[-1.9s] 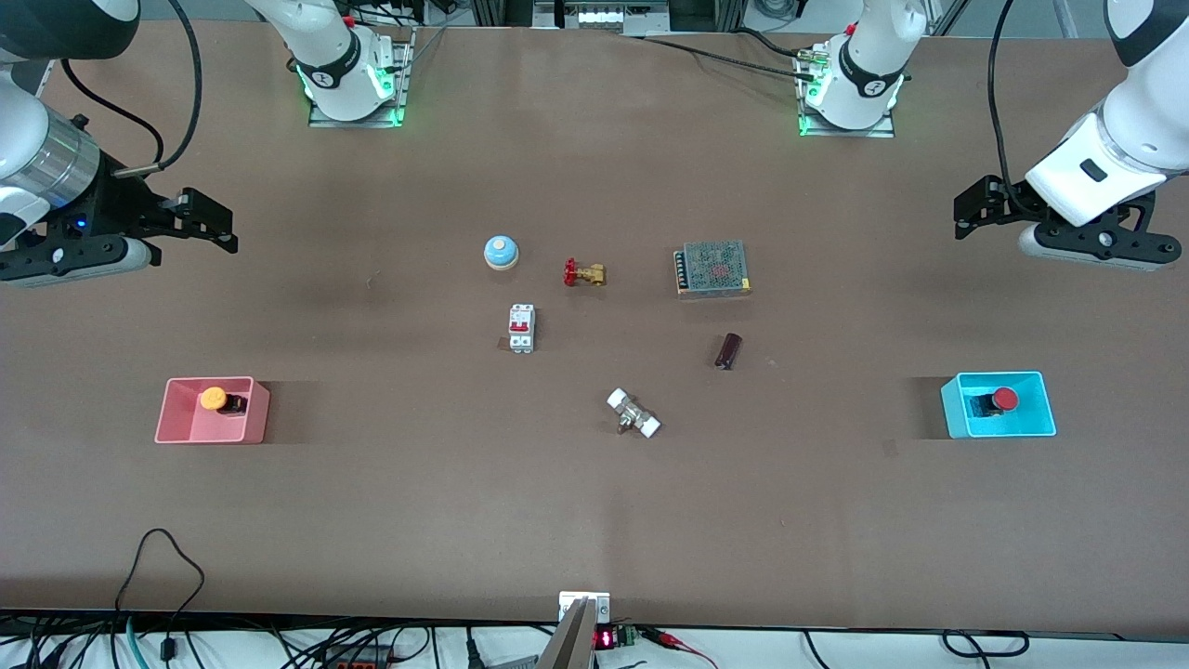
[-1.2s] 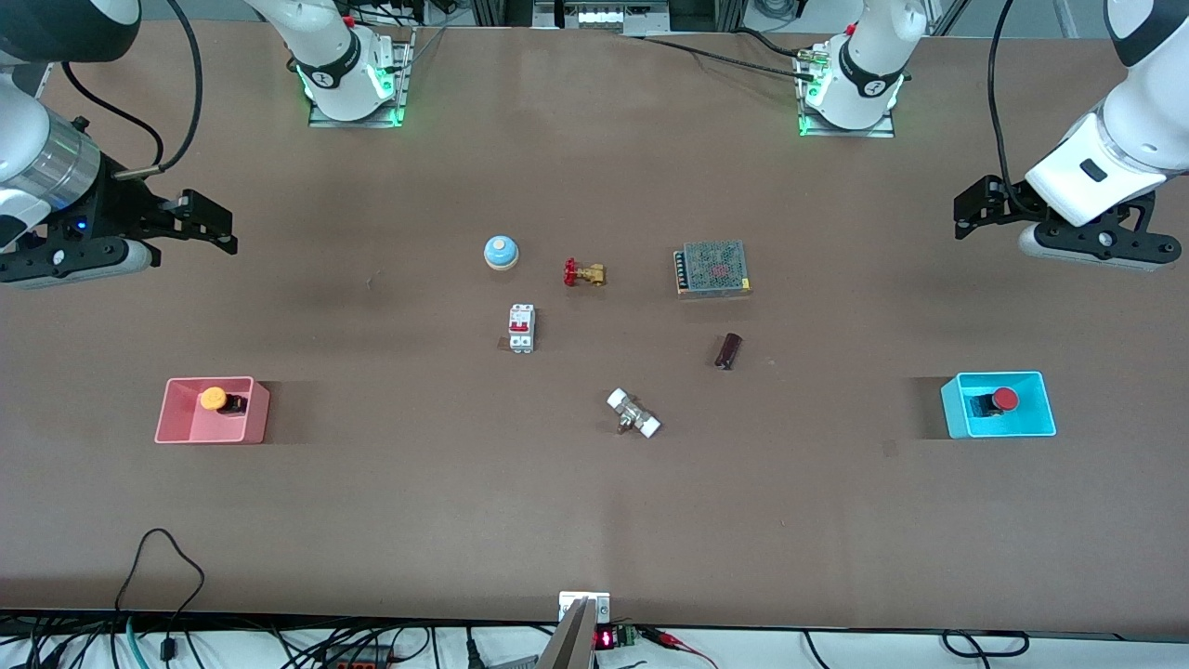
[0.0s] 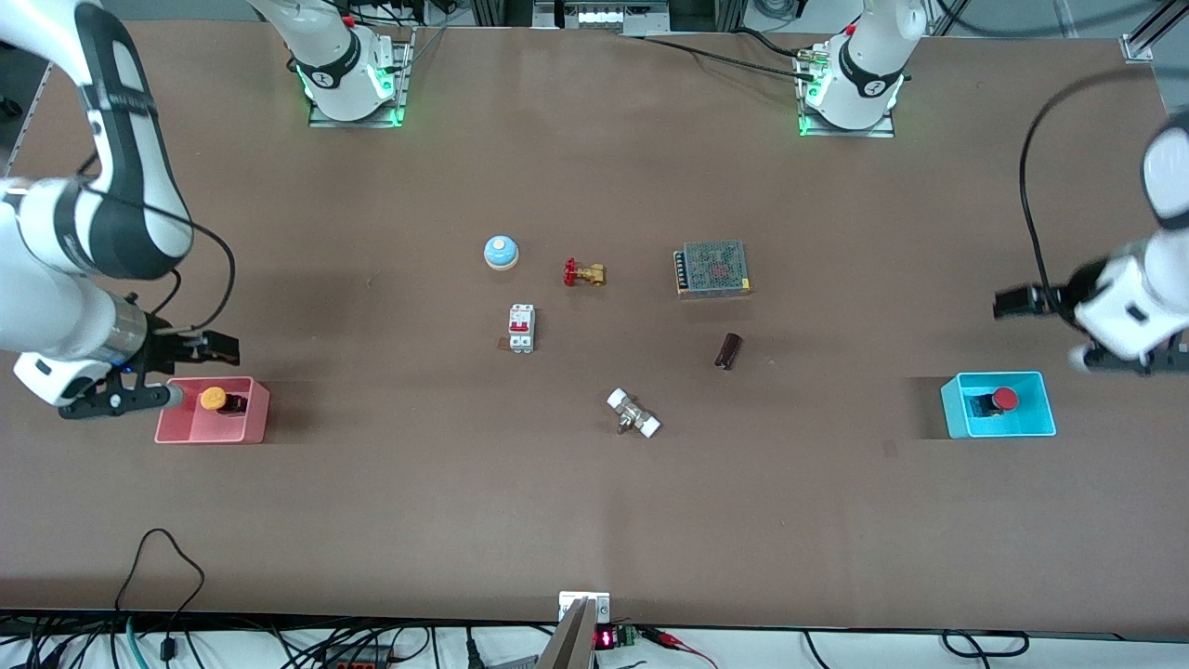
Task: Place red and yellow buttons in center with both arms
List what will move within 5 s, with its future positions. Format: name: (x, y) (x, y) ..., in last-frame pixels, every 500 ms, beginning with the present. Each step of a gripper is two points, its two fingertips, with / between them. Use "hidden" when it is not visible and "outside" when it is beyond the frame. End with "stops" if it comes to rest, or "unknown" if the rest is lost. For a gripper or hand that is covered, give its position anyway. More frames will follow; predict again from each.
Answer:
yellow push button: (221, 400) (221, 400) (221, 400) (221, 400) (221, 400) (221, 400) (221, 400) (218, 400) (224, 394) (261, 366) (297, 337)
robot's left gripper: (998, 314)/(1064, 315) (1005, 408)/(1063, 407) (990, 415)/(1041, 417) (975, 402)/(1020, 404) (978, 405)/(1016, 407) (984, 406)/(1004, 407) (1012, 402)/(1033, 404) (946, 373)/(968, 374) (814, 341)/(835, 341) (778, 342)/(797, 341) (773, 341)/(791, 340)
robot's right gripper: (175, 369)/(234, 361) (178, 404)/(234, 392) (185, 413)/(240, 401) (187, 411)/(239, 397) (189, 412)/(241, 398) (187, 411)/(239, 398) (198, 408)/(236, 398) (209, 405)/(232, 400) (210, 406)/(230, 400) (181, 388)/(203, 381) (260, 336)/(283, 331)

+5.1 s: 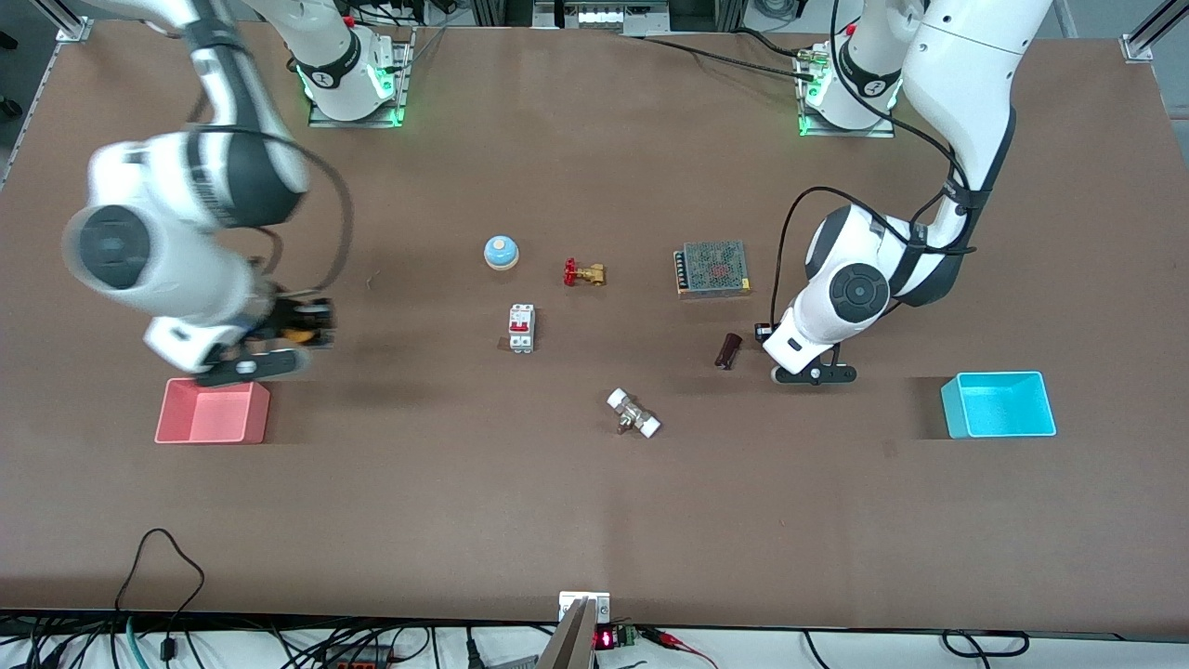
yellow push button: (305, 331) (393, 341) (412, 341) stops
robot's left gripper: (772, 341)/(791, 340) (763, 340)/(811, 339) (823, 343)/(882, 346) (906, 325)/(978, 332) (941, 317)/(1017, 321) (973, 309)/(1047, 310) (973, 236)/(1048, 236) (971, 243)/(1046, 245) (970, 244)/(1046, 246) (968, 243)/(1044, 246) (961, 242)/(1037, 246)
robot's right gripper: (299, 335)/(322, 331) (392, 347)/(413, 344) (401, 344)/(421, 341) (403, 345)/(423, 342) (404, 345)/(423, 342) (403, 347)/(425, 343) (391, 351)/(432, 345) (328, 358)/(385, 354) (205, 322)/(273, 318) (159, 282)/(231, 280) (182, 266)/(254, 262)

